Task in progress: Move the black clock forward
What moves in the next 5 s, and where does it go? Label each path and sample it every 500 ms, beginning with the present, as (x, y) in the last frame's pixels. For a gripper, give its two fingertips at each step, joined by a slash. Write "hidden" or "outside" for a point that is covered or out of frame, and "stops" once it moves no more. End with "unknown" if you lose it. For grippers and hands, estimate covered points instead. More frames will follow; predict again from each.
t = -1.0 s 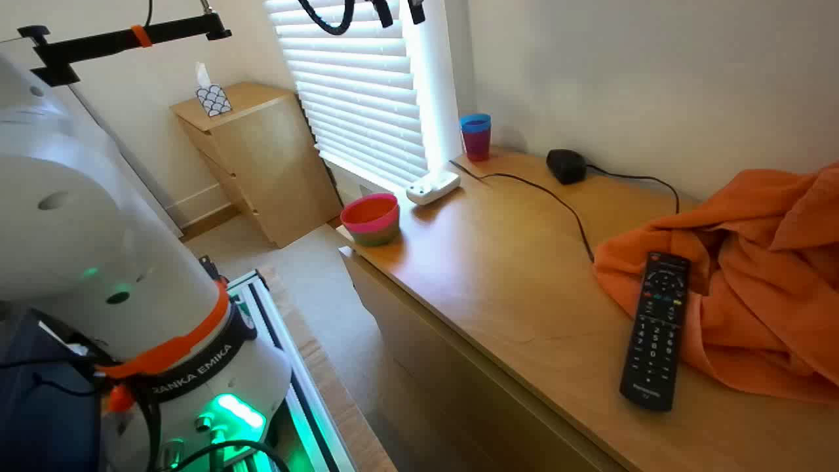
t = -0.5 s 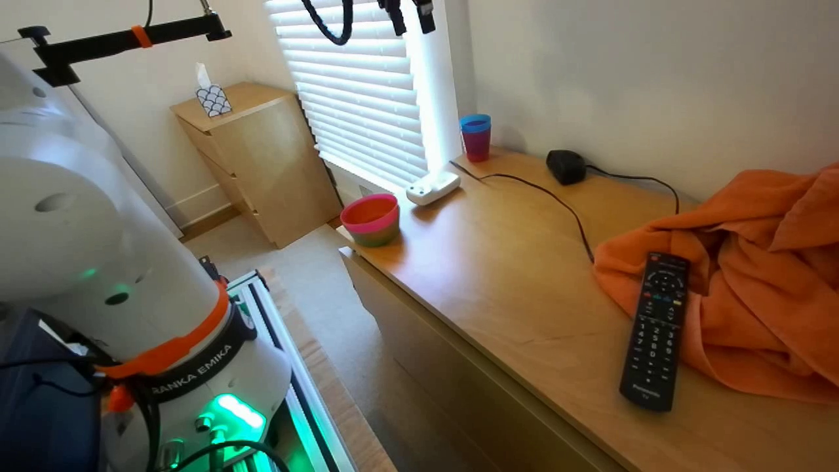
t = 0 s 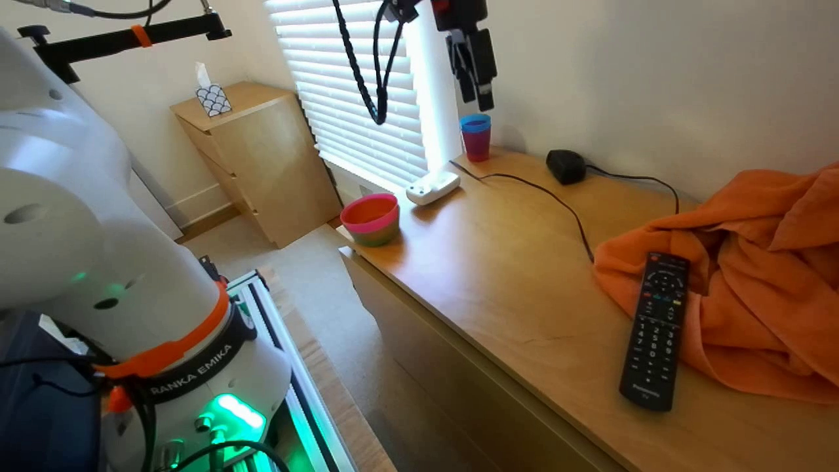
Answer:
gripper: (490, 110)/(473, 103) (503, 122)/(487, 113) (579, 109)/(542, 100) (591, 120)/(553, 109) (593, 141)/(553, 130) (595, 149)/(552, 142) (579, 139)/(536, 140) (576, 144)/(532, 145) (590, 161)/(547, 162) (599, 153)/(557, 157) (580, 161)/(545, 161)

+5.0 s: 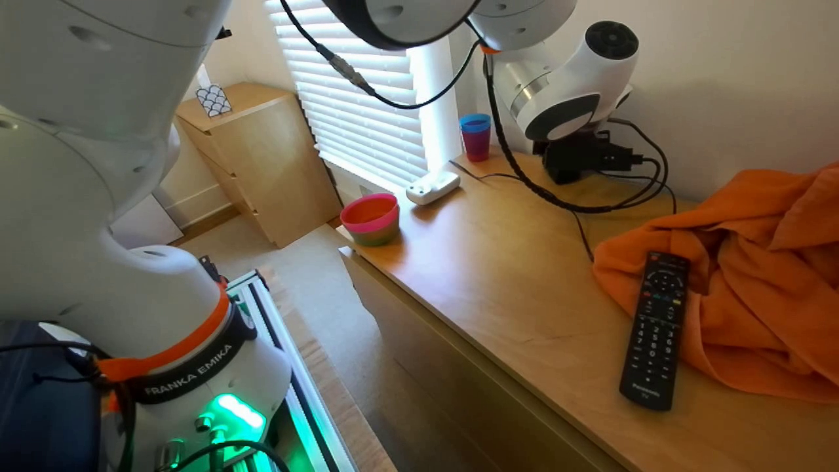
black clock: (564, 165) (563, 164) (554, 153) (521, 153) (506, 166) (526, 206) (531, 228) (523, 229) (540, 260) (554, 283) (562, 299)
gripper: (580, 161)/(545, 161) (579, 165)/(548, 163) (572, 154)/(539, 153) (538, 156)/(506, 153) (529, 159)/(498, 154) (559, 223)/(529, 205) (564, 241)/(536, 219) (554, 231)/(520, 218) (569, 255)/(535, 238) (590, 303)/(556, 278) (606, 305)/(564, 268)

